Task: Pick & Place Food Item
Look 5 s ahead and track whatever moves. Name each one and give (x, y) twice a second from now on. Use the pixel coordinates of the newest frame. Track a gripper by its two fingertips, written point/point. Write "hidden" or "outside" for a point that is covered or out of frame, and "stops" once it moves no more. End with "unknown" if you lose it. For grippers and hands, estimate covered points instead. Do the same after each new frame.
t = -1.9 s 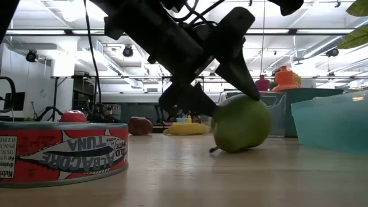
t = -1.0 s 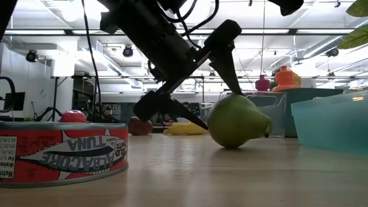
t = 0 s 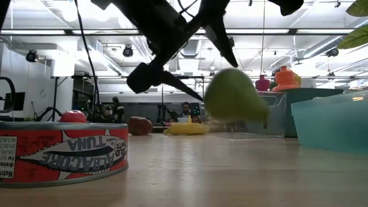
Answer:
green pear: (233, 98) (254, 116) (259, 123) stops
robot's left gripper: (203, 96)/(235, 64) (193, 95)/(226, 64) (151, 32)/(173, 10) (121, 35)/(130, 13) (109, 36)/(106, 15) (103, 30)/(92, 11) (101, 33)/(90, 15) (97, 43)/(87, 25) (97, 51)/(86, 40) (96, 62)/(85, 56) (96, 63)/(84, 57)

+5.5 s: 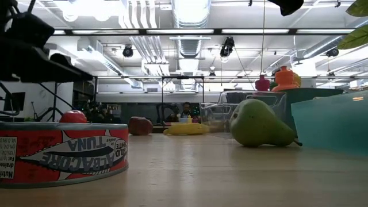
robot's left gripper: (93, 77)/(80, 78) (91, 86)/(77, 90) stops
robot's right gripper: outside outside outside/(258, 32) (267, 41)/(260, 53) (270, 75)/(266, 75) (284, 95)/(275, 93) (286, 123)/(273, 115) (278, 136)/(266, 129) (282, 147)/(269, 139) (281, 151)/(268, 141) (274, 148)/(267, 141)

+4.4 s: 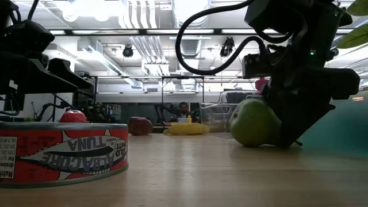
green pear: (260, 124) (260, 124) (254, 123) (252, 123) (252, 123) (249, 119) (262, 92) (285, 53) (302, 24) hidden hidden
robot's right gripper: (281, 151)/(268, 141) (275, 149)/(267, 141) (271, 146)/(266, 140) (270, 146)/(265, 140) (270, 146)/(265, 140) (265, 141)/(261, 137) (257, 117)/(254, 116) (266, 47)/(263, 55) (351, 27)/(347, 38) outside outside

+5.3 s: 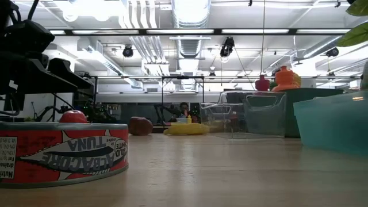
robot's right gripper: outside outside outside (324, 23)/(329, 41) (285, 36)/(285, 46) (250, 44)/(247, 56) (217, 49)/(213, 54) (185, 62)/(190, 68) (180, 62)/(188, 66) (181, 71)/(185, 71) (176, 88)/(180, 86)

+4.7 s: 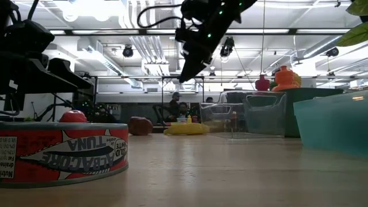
robot's right gripper: (179, 82)/(184, 81) (173, 97)/(178, 95) (172, 116)/(175, 112) (175, 123)/(178, 119) (181, 132)/(184, 128) (180, 135)/(183, 130) (179, 134)/(181, 131) (178, 133)/(180, 131) (173, 115)/(175, 114) (170, 99)/(172, 99) (174, 113)/(175, 111)

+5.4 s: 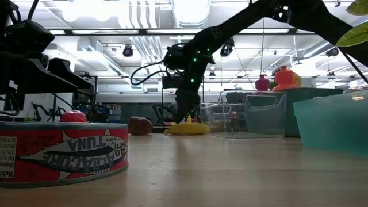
yellow banana: (188, 129) (188, 129) (188, 129) (187, 123) (179, 93) (183, 62) (208, 39) (259, 32) (312, 22) (341, 40) (359, 60)
robot's right gripper: (176, 122)/(176, 120) (179, 129)/(179, 127) (180, 128)/(180, 127) (179, 126)/(180, 125) (168, 92)/(169, 91) (170, 49)/(170, 49) (195, 29)/(195, 31) (238, 21)/(239, 24) (285, 15)/(287, 19) (363, 17)/(363, 22) outside

